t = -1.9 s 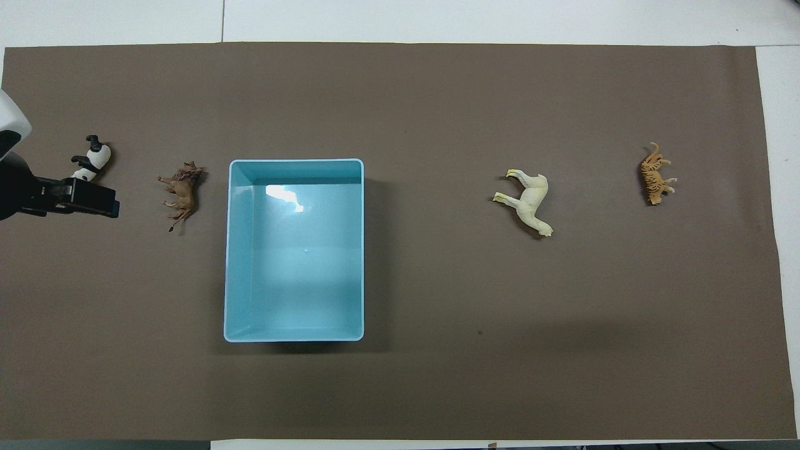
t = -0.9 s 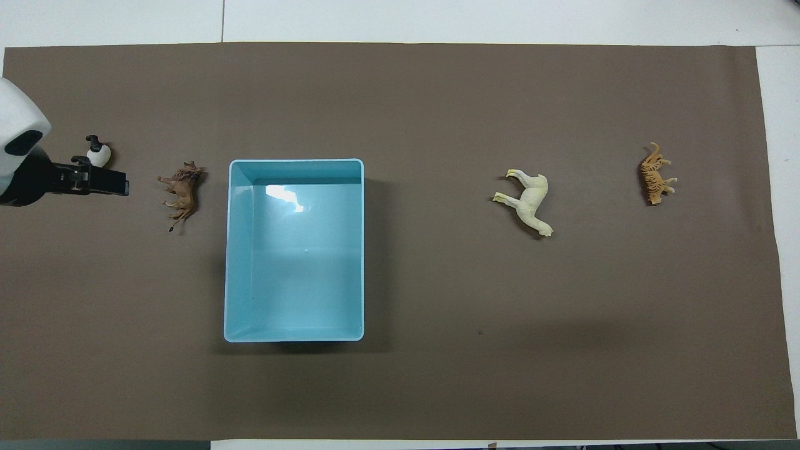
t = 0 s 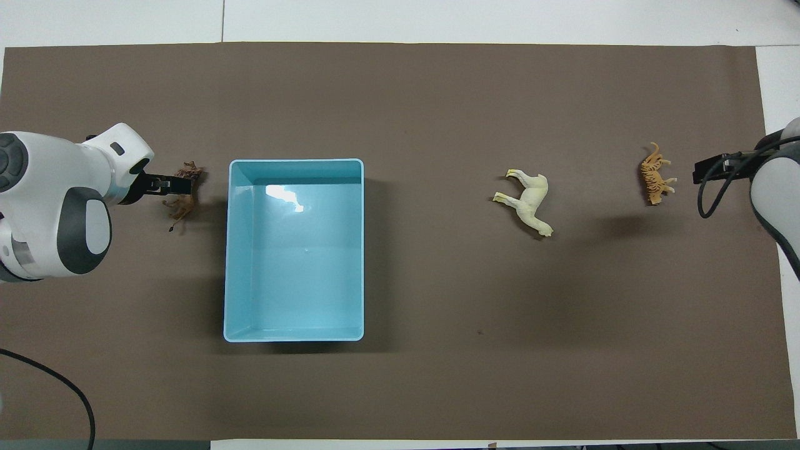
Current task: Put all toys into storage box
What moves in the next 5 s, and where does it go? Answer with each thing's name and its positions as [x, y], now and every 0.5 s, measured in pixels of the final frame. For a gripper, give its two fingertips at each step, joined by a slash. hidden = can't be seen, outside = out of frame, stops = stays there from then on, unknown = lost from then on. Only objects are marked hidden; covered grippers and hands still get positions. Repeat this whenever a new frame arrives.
brown toy lion: [182, 193] [183, 192] [185, 190] [169, 176] [238, 176] [334, 211] [340, 211] hidden [344, 209] stops
orange toy tiger: [655, 175] [655, 175] [655, 175] [656, 174] [678, 164] [709, 148] [511, 176] hidden hidden hidden [298, 249]
robot's left gripper: [185, 186]/[140, 185] [195, 184]/[152, 183] [195, 182]/[166, 183] [175, 167]/[144, 169] [255, 169]/[218, 178] [274, 179]/[219, 191] [114, 153]/[57, 149] [72, 157]/[21, 145] [96, 167]/[50, 152] [113, 169]/[69, 153] [117, 165]/[73, 149]
robot's right gripper: [746, 175]/[694, 177] [694, 164]/[649, 172] [675, 166]/[634, 176] [657, 174]/[642, 177] [678, 162]/[662, 166] [710, 147]/[689, 149] [514, 180]/[491, 177] [327, 237]/[308, 233] [324, 234]/[280, 224] [452, 178]/[403, 155] [547, 161]/[501, 141]

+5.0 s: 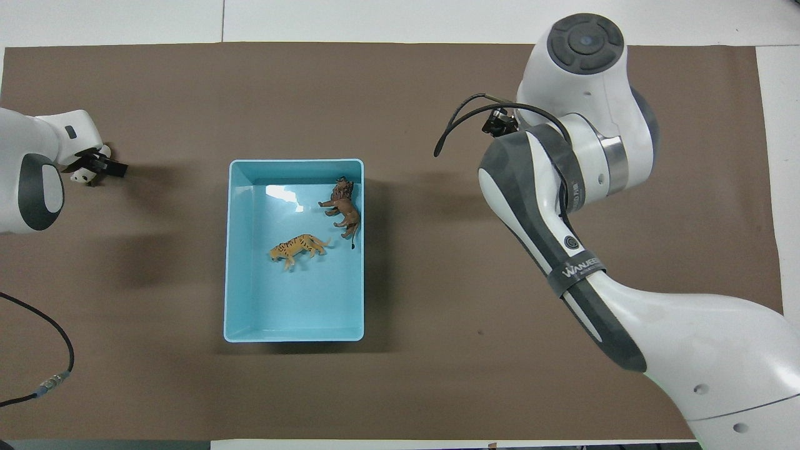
toy panda: [92, 160] [90, 165] [71, 160] [147, 153] [258, 185] [278, 192] [290, 196] hidden hidden [288, 195] [288, 195]
cream toy llama: hidden [528, 201] [528, 201] [532, 200] [540, 196] [505, 191] [484, 188] hidden hidden [305, 230] [305, 230]
robot's left gripper: [117, 165]/[73, 149] [109, 162]/[88, 155] [86, 154]/[83, 154] [160, 142]/[154, 143] [259, 174]/[241, 179] [234, 163]/[175, 177] [102, 154]/[34, 163] [75, 172]/[8, 183] [69, 173]/[3, 183] [68, 176]/[1, 185] [89, 189]/[22, 195]
robot's right gripper: [547, 161]/[501, 141] [562, 191]/[519, 181] [558, 200]/[515, 194] [546, 197]/[523, 194] [559, 179]/[538, 176] [562, 169]/[536, 167] [424, 191]/[398, 185] [308, 215]/[285, 212] [320, 224]/[268, 212] [448, 141]/[397, 110] [627, 108]/[572, 93]

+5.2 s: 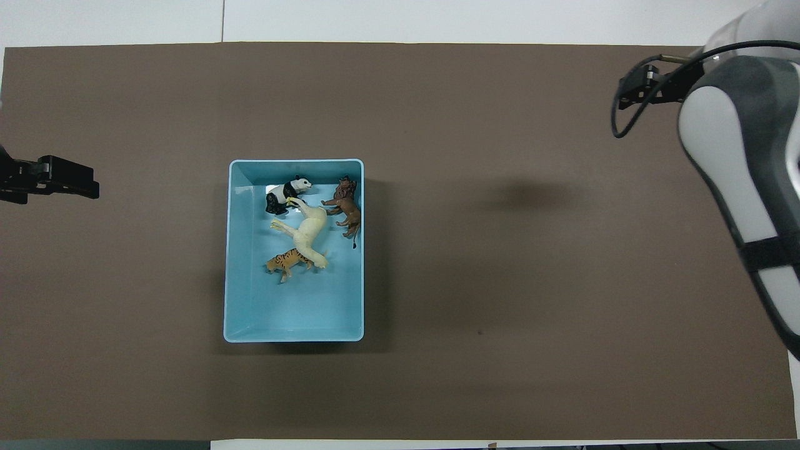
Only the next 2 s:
robot's right gripper: [684, 113]/[628, 105] [775, 146]/[711, 145] outside/[750, 223] outside/[778, 220] outside/[786, 207]

